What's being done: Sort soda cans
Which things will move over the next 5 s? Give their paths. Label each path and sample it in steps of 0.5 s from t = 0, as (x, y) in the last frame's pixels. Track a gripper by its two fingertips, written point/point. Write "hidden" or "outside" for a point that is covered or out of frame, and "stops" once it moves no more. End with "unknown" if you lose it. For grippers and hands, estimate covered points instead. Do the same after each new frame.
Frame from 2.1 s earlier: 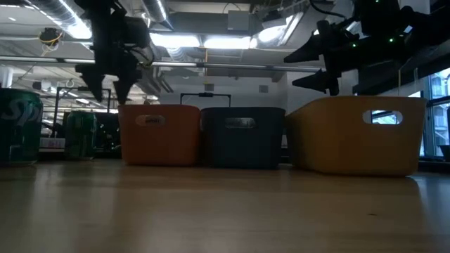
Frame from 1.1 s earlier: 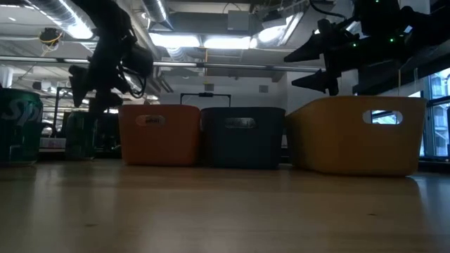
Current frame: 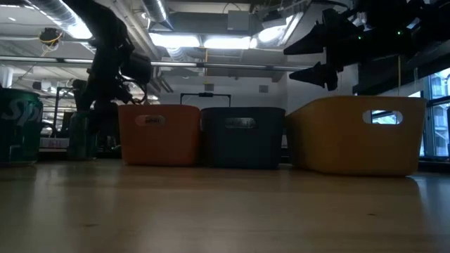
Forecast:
green Sprite can: (82, 136) (85, 136) (92, 135) (94, 126) (98, 86) (99, 57) (124, 22) (176, 55) (195, 96) stops
yellow plastic bin: (356, 136) (356, 136) (358, 136) (358, 136) (358, 136) (358, 136) (358, 136) (358, 136) (354, 132) (351, 131) (346, 123)
robot's left gripper: (83, 122)/(94, 135) (80, 126)/(90, 136) (91, 136)/(104, 137) (91, 131)/(98, 132) (97, 90)/(104, 88) (102, 66)/(106, 57) (132, 38)/(125, 13) (181, 66)/(175, 41) (202, 101)/(201, 87) stops
robot's right gripper: (283, 53)/(288, 76) (283, 53)/(288, 76) (283, 53)/(288, 76) (283, 53)/(288, 77) (283, 53)/(289, 76) (281, 25)/(282, 53) outside/(290, 27) (285, 6)/(281, 46) (249, 91)/(251, 99) (239, 77)/(240, 80) (228, 93)/(228, 95)

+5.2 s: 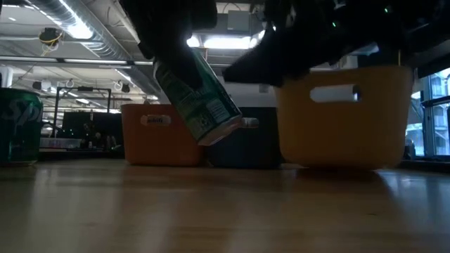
green Sprite can: (198, 96) (185, 103) (182, 104) (176, 101) (158, 86) (156, 86) (156, 88) (169, 91) (180, 103) (181, 111) (180, 118)
yellow plastic bin: (344, 119) (343, 118) (345, 126) (347, 133) (348, 133) (350, 136) stops
robot's left gripper: (201, 100)/(198, 87) (190, 106)/(186, 94) (181, 110)/(176, 100) (177, 113)/(171, 104) (164, 94)/(156, 80) (161, 93)/(154, 79) (164, 95)/(156, 81) (183, 96)/(176, 81) (193, 102)/(190, 93) (203, 123)/(203, 118) (209, 124)/(211, 118)
robot's right gripper: (223, 77)/(224, 79) (227, 73)/(226, 76) (230, 65)/(231, 67) (238, 31)/(237, 35) (255, 77)/(254, 82) (286, 137)/(286, 139) (234, 72)/(234, 75) (202, 99)/(202, 99) (211, 123)/(211, 123) (210, 155)/(210, 155) (205, 154)/(205, 154)

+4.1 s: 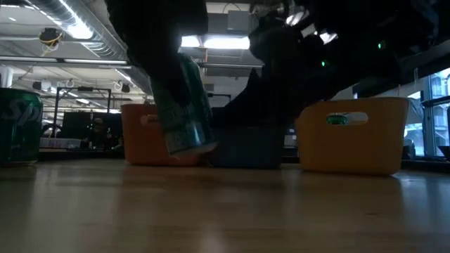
green Sprite can: (181, 105) (181, 113) (180, 120) (179, 127) (179, 127) (179, 127) (174, 127) stops
robot's left gripper: (194, 104)/(192, 96) (207, 123)/(209, 118) (209, 124)/(211, 118) (202, 128)/(201, 125) (198, 130)/(196, 128) (201, 117)/(197, 112) (172, 79)/(161, 64) (161, 32)/(145, 7) (141, 23)/outside (127, 30)/(101, 6) (122, 38)/(96, 13)
robot's right gripper: (211, 129)/(211, 129) (209, 158)/(209, 158) (205, 153)/(205, 153) (205, 154)/(205, 154) (201, 153)/(208, 156) (200, 125)/(210, 135) (205, 73)/(213, 89) (203, 49)/(213, 68) (173, 33)/(192, 56) (149, 45)/(172, 65) (148, 46)/(174, 70)

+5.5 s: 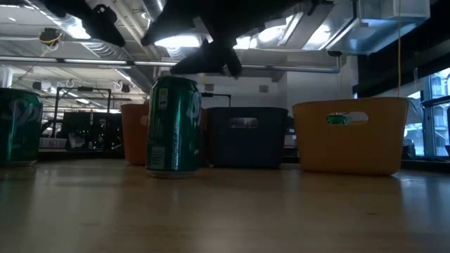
green Sprite can: (174, 127) (172, 127) (170, 127) (169, 127) (168, 127) (167, 127) (200, 101) (242, 73) (284, 72) (326, 70) (342, 89)
yellow plastic bin: (350, 136) (350, 136) (350, 136) (350, 136) (350, 136) (350, 136) (350, 136) (352, 136) (363, 137) (373, 137) (373, 137)
robot's left gripper: (123, 43)/(96, 21) (120, 59)/(93, 39) (125, 53)/(97, 34) (125, 53)/(97, 34) (125, 53)/(98, 34) (127, 50)/(99, 30) (129, 47)/(102, 27) stops
robot's right gripper: (144, 44)/(172, 71) (153, 65)/(176, 86) (149, 81)/(173, 99) (151, 89)/(175, 103) (143, 78)/(171, 98) (146, 96)/(177, 114) (156, 86)/(180, 99) (232, 56)/(251, 62) (278, 69)/(297, 71) (305, 56)/(324, 58) (328, 99)/(351, 100)

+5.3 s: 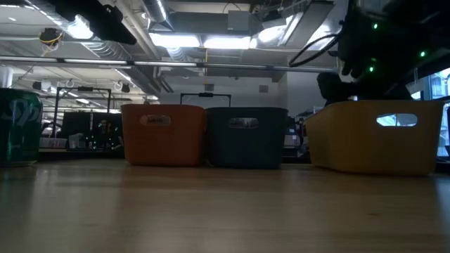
green Sprite can: (15, 127) (15, 127) (15, 127) (15, 127) (15, 127) (15, 127) (16, 127) (18, 127) (52, 115) (101, 119) (124, 122)
robot's left gripper: (135, 42)/(110, 21) (135, 42)/(110, 21) (134, 43)/(110, 21) (135, 42)/(110, 21) (122, 49)/(103, 35) (57, 72)/(33, 62) (28, 95)/outside (33, 111)/(2, 110) (63, 102)/(44, 96) (113, 104)/(94, 97) (157, 109)/(138, 105)
robot's right gripper: (325, 115)/(349, 118) (317, 119)/(346, 122) (312, 106)/(339, 102) (280, 73)/(304, 80) (233, 58)/(254, 79) (227, 74)/(250, 91) (225, 71)/(249, 89) (225, 71)/(249, 89) (230, 66)/(249, 86) (243, 48)/(257, 78) (245, 51)/(258, 79)

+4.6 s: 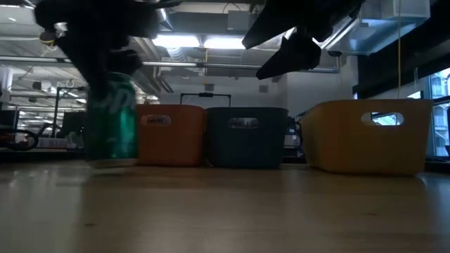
green Sprite can: (111, 120) (128, 123) (144, 126) (148, 126) (148, 126) (148, 126) (153, 126) (155, 126) (214, 88) (284, 55) (339, 83)
robot's left gripper: (125, 105)/(106, 98) (160, 110)/(141, 106) (165, 111)/(140, 107) (157, 97)/(129, 90) (123, 66)/(93, 49) (125, 107)/(100, 92) (147, 115)/(130, 103) (148, 118)/(130, 108) stops
robot's right gripper: (243, 48)/(257, 78) (246, 53)/(259, 81) (246, 53)/(259, 81) (248, 48)/(259, 81) (212, 14)/(227, 62) (157, 48)/(182, 77) (129, 70)/(160, 95) (128, 94)/(161, 110) (153, 62)/(176, 77) (268, 31)/(286, 38) (314, 62)/(334, 68)

